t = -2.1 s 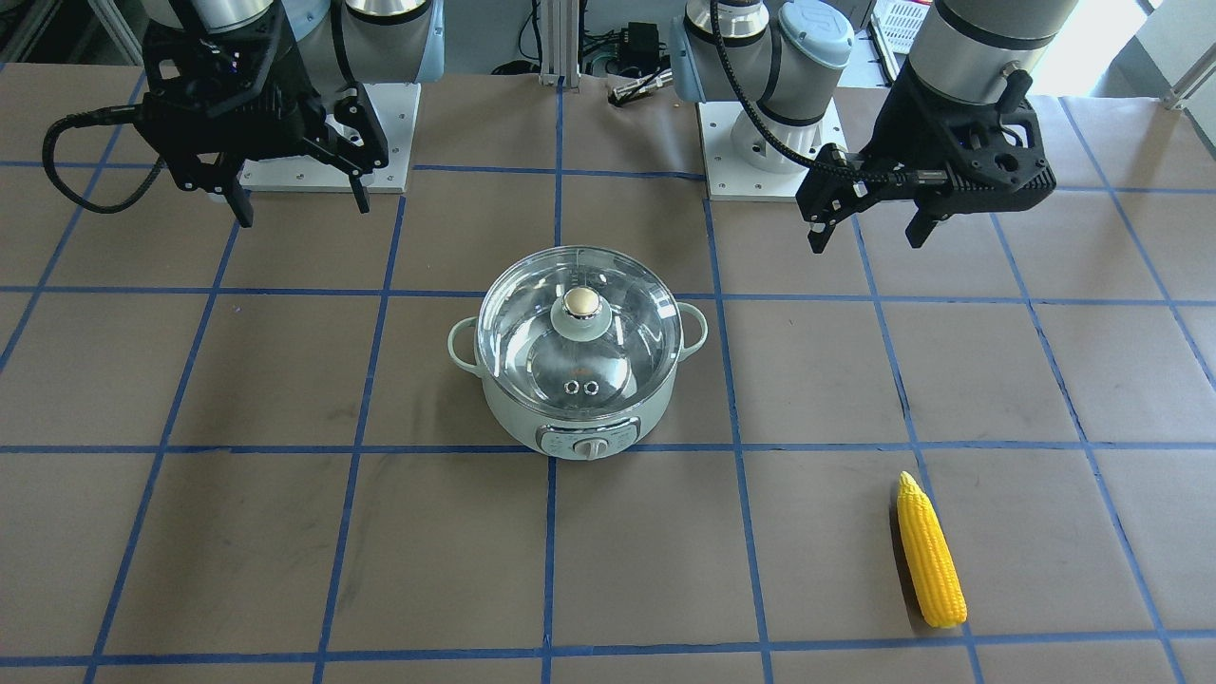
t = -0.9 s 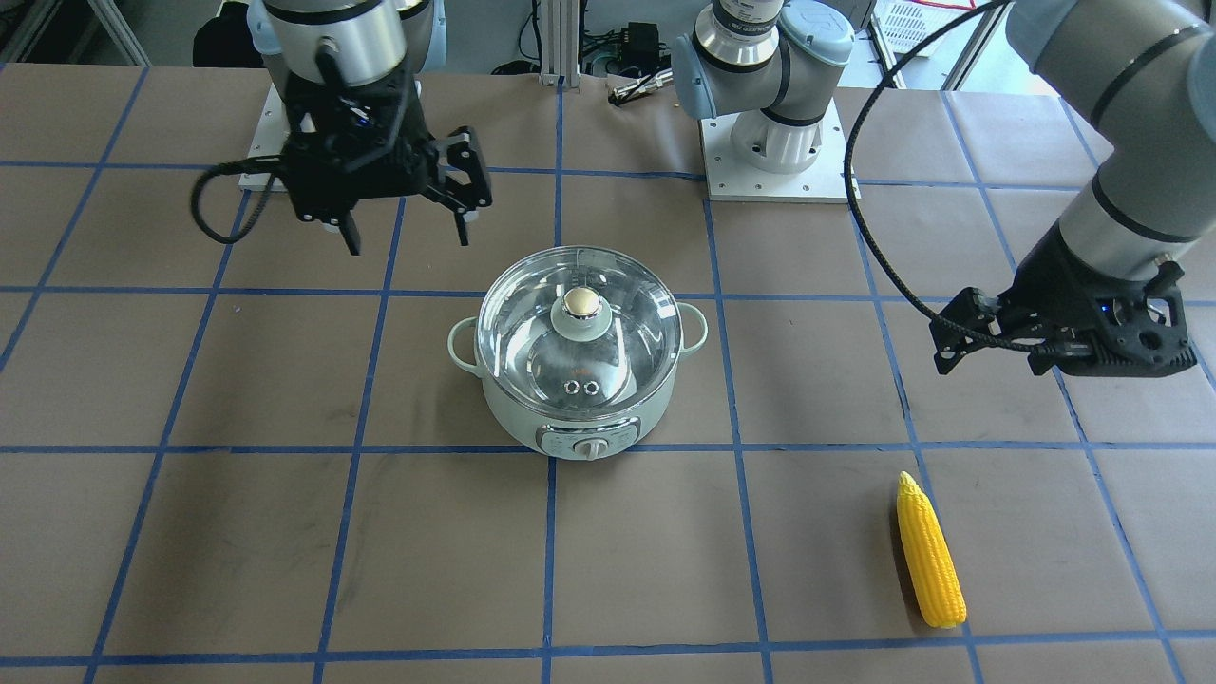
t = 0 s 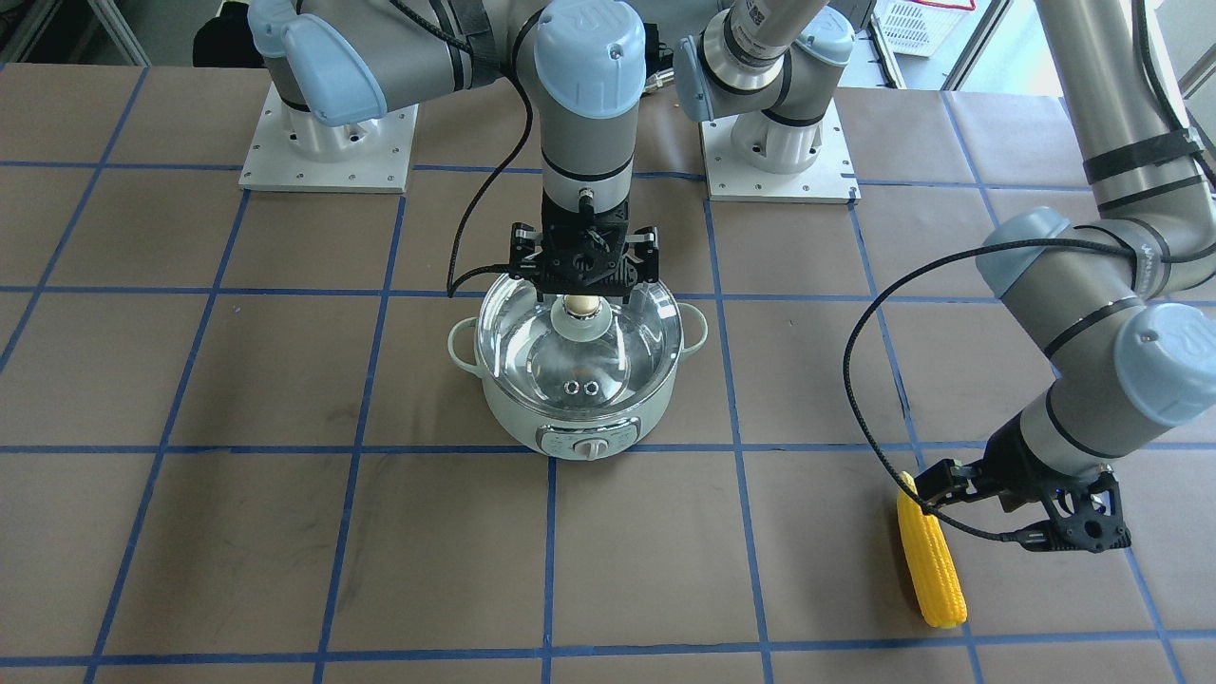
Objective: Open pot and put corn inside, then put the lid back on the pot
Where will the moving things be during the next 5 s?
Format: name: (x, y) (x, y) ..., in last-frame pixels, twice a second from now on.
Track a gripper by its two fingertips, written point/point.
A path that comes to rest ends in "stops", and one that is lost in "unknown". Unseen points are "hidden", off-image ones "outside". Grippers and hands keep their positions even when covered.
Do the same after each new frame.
glass pot lid with knob: (580, 331) (580, 331) (580, 331) (580, 331) (580, 331) (506, 320) (419, 308) (321, 303) (217, 301) (162, 300) (163, 300)
yellow corn cob: (929, 551) (929, 551) (929, 551) (935, 549) (955, 541) (910, 490) (853, 432) (770, 390) (672, 355) (603, 337) (569, 340)
robot's left gripper: (1000, 503)/(926, 506) (980, 532)/(910, 535) (966, 538)/(898, 542) (940, 543)/(907, 544) (956, 537)/(925, 538) (950, 494)/(922, 498) (873, 436)/(846, 442) (750, 360)/(722, 367) (647, 330)/(620, 336) (615, 319)/(589, 324) (574, 324)/(549, 327)
robot's right gripper: (621, 305)/(542, 301) (620, 312)/(543, 308) (613, 318)/(550, 314) (607, 321)/(555, 318) (601, 323)/(561, 320) (597, 315)/(554, 314) (479, 288)/(429, 288) (284, 270)/(228, 274) (175, 270)/(118, 278) stops

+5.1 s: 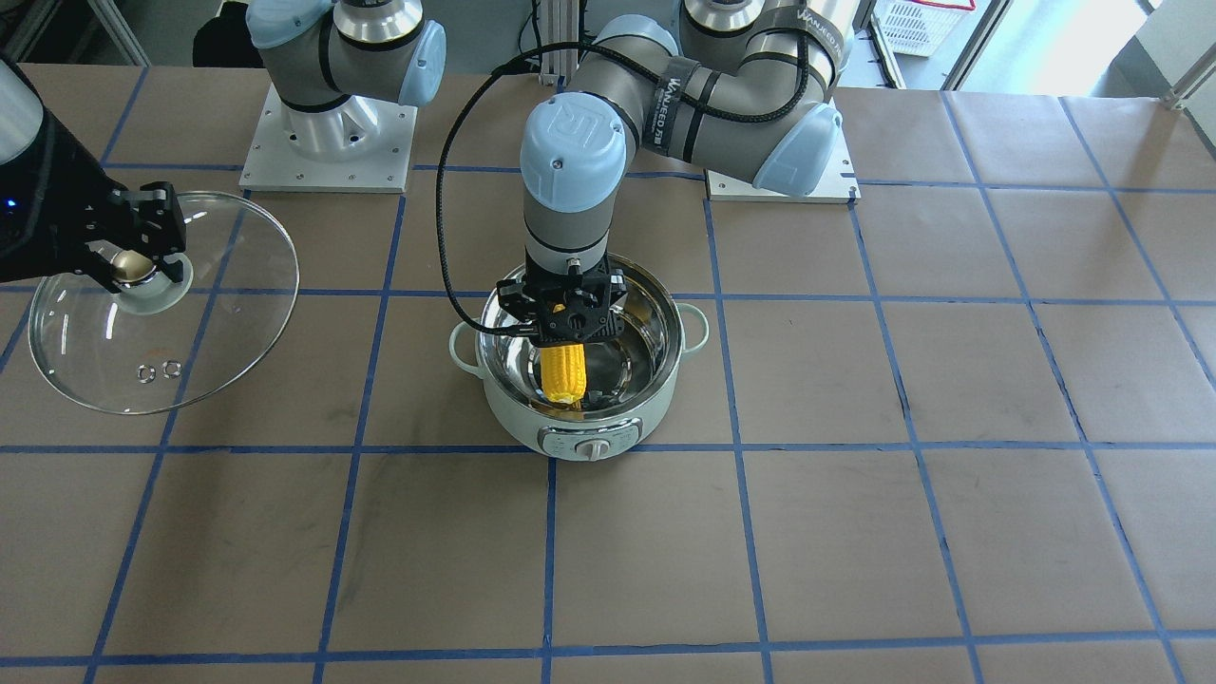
glass pot lid with knob: (163, 300) (166, 300) (195, 300) (289, 300) (383, 300) (483, 307) (578, 324) stops
yellow corn cob: (560, 340) (559, 345) (561, 348) (571, 351) (581, 354) stops
robot's left gripper: (571, 325)/(546, 327) (572, 331)/(545, 332) (592, 323)/(523, 325) (656, 313)/(577, 316) (800, 320)/(709, 321) (897, 316)/(804, 328) (911, 309)/(818, 322) (912, 306)/(819, 319) (912, 298)/(818, 310) stops
robot's right gripper: (168, 272)/(112, 281) (171, 271)/(115, 279) (172, 271)/(116, 279) (182, 270)/(127, 276) (328, 268)/(274, 271) (519, 277)/(471, 279) (601, 302)/(558, 300) (610, 314)/(568, 312) stops

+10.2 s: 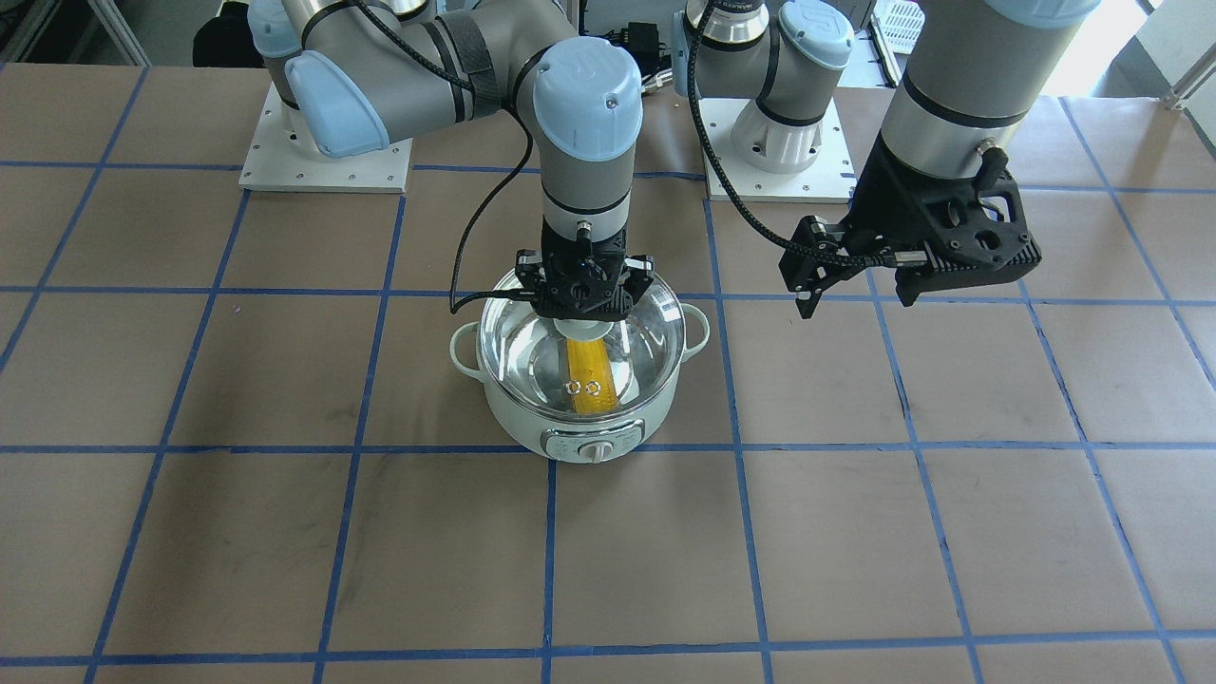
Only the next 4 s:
robot's right gripper: (603, 323)/(562, 320) (604, 323)/(559, 320) (599, 310)/(516, 309) (421, 240)/(319, 250) (337, 199)/(227, 215) stops

